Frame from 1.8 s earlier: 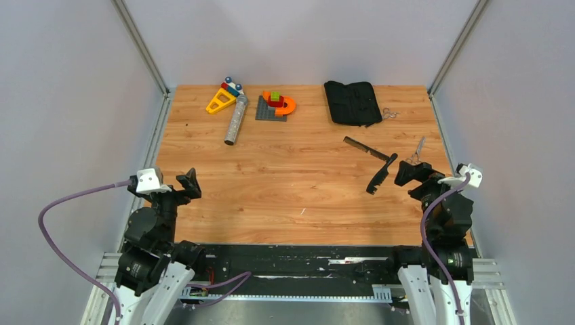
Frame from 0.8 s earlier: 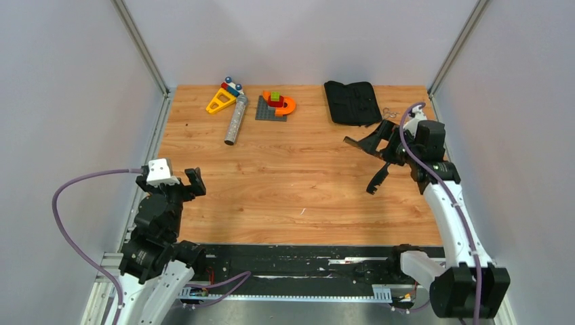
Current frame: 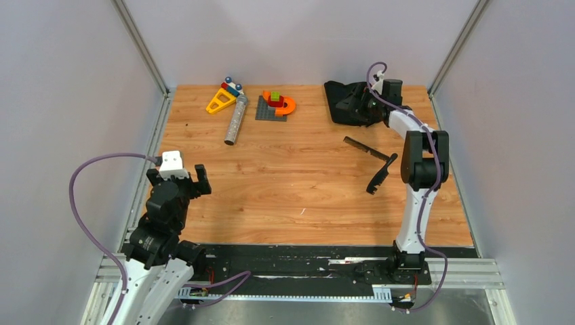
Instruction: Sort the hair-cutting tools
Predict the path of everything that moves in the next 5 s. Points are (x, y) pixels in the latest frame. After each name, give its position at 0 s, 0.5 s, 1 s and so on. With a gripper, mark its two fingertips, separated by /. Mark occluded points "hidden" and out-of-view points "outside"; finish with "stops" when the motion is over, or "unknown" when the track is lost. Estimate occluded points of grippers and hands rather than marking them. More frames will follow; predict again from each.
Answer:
black zip tool case: (352, 103) (349, 105) (336, 113) (316, 134) (289, 165) (284, 172) stops
robot's right gripper: (338, 105)/(352, 114) (317, 111)/(329, 118) (302, 122)/(316, 129) (279, 147)/(297, 154) (249, 189)/(269, 190) (247, 206)/(270, 203) (309, 136)/(335, 140) (370, 132)/(390, 147) (368, 119)/(382, 129) (368, 124)/(379, 130) (375, 129)/(376, 130)

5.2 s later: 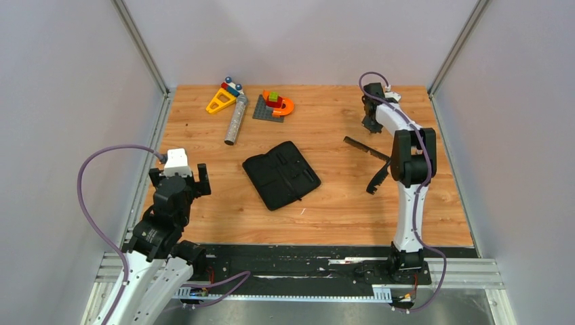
silver thinning scissors: hidden hidden (356, 128) (348, 138) (344, 162) (345, 169) (345, 169) (342, 169) (340, 164) (338, 153) (337, 149)
robot's left gripper: (173, 175)/(202, 172) (172, 175)/(202, 172) (172, 175)/(202, 172) (173, 175)/(203, 172) (174, 175)/(204, 172) (175, 175)/(204, 172) (176, 175)/(205, 172) (181, 174)/(210, 173) (195, 167)/(222, 168) (256, 154)/(278, 159) (310, 155)/(330, 165)
robot's right gripper: (375, 131)/(376, 131) (370, 140)/(371, 140) (358, 135)/(358, 136) (349, 144)/(349, 144) (344, 176)/(344, 176) (344, 168)/(356, 171) (344, 163)/(355, 166) (342, 167)/(345, 167) (339, 166)/(342, 167) (337, 149)/(340, 150) (338, 149)/(340, 151)

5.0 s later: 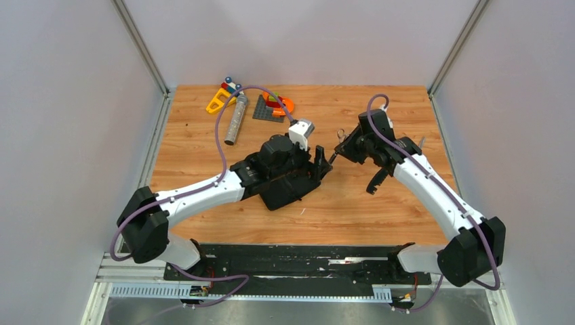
silver thinning scissors: (337, 149) (340, 152) (340, 152) (322, 149) (293, 149) (296, 158) (296, 166) (297, 165) (301, 157) (298, 150) (293, 151)
robot's left gripper: (311, 155)/(331, 165) (321, 153)/(335, 159) (331, 158)/(334, 160) (314, 151)/(314, 151) (286, 154)/(286, 154) (288, 161)/(288, 161) (286, 169)/(286, 169) (283, 167)/(284, 168) (266, 143)/(280, 151) (262, 140)/(275, 132) (274, 142)/(284, 129)
robot's right gripper: (338, 149)/(340, 151) (342, 152)/(343, 154) (342, 150)/(343, 153) (330, 141)/(343, 155) (326, 149)/(342, 137) (320, 161)/(328, 140) (316, 165)/(319, 154) (316, 165)/(316, 163) (317, 161)/(317, 160) (311, 154)/(311, 154) (304, 155)/(305, 154)

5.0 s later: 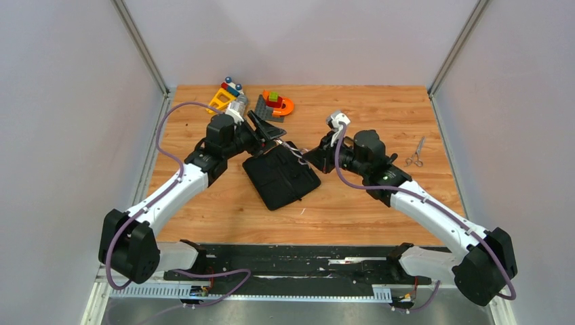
silver thinning scissors: (293, 151) (293, 152) (296, 160) (309, 182) (309, 187) (310, 191) (309, 192) (309, 192) (310, 195) (309, 196) (304, 192)
robot's left gripper: (276, 142)/(284, 131) (282, 133)/(282, 133) (268, 149)/(280, 135) (242, 173)/(261, 162) (245, 189)/(263, 179) (256, 194)/(269, 186) (268, 187)/(268, 186) (265, 187)/(265, 187) (261, 189)/(261, 189) stops
robot's right gripper: (304, 154)/(305, 154) (303, 156)/(304, 156) (307, 165)/(308, 165) (320, 188)/(321, 188) (321, 196)/(322, 197) (322, 197)/(323, 198) (319, 197)/(320, 198) (319, 196)/(319, 197) (322, 200)/(322, 200) (321, 201)/(322, 201) (314, 196)/(315, 197)

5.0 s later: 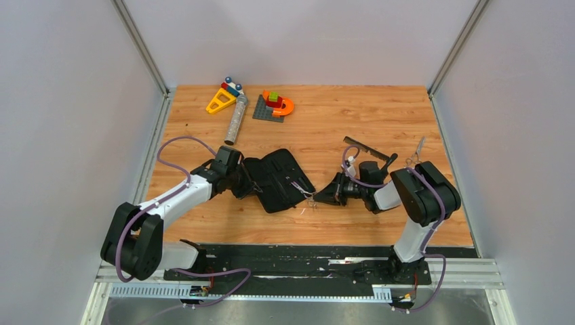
silver thinning scissors: (304, 192) (297, 187) (296, 185) (293, 183) (293, 183) (292, 185) (292, 185) (291, 186) hidden hidden hidden
robot's right gripper: (314, 196)/(314, 196) (308, 191)/(308, 192) (307, 190)/(308, 191) (303, 187)/(304, 187) (302, 185)/(305, 188) (310, 179)/(319, 180) (298, 188)/(306, 180) (294, 191)/(300, 184) (297, 196)/(302, 190) (292, 192)/(295, 188) (289, 192)/(294, 187)

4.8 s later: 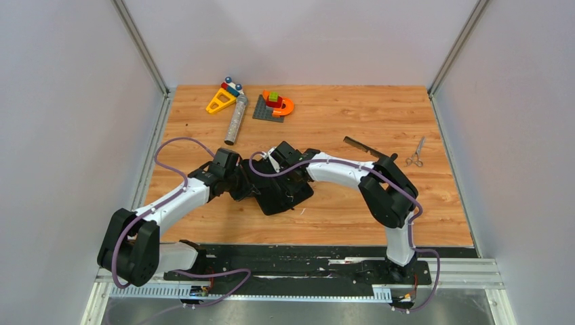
silver scissors: (417, 153) (417, 153) (417, 153) (417, 153) (417, 153) (417, 153) (418, 152) (418, 152) (416, 153) (400, 157) (399, 157)
robot's left gripper: (258, 194)/(258, 194) (258, 194)/(258, 194) (255, 195)/(255, 195) (236, 198)/(253, 189) (202, 176)/(228, 167) (175, 167)/(204, 160) (172, 166)/(200, 159) (172, 167)/(200, 159) (173, 167)/(201, 160) (177, 167)/(205, 159) (185, 166)/(212, 160)
robot's right gripper: (290, 192)/(294, 188) (288, 193)/(294, 188) (286, 191)/(296, 183) (313, 155)/(329, 151) (389, 143)/(404, 151) (412, 147)/(423, 153) (415, 142)/(423, 146) (418, 144)/(425, 147) (419, 147)/(421, 148) (404, 142)/(404, 142) (378, 142)/(386, 144)

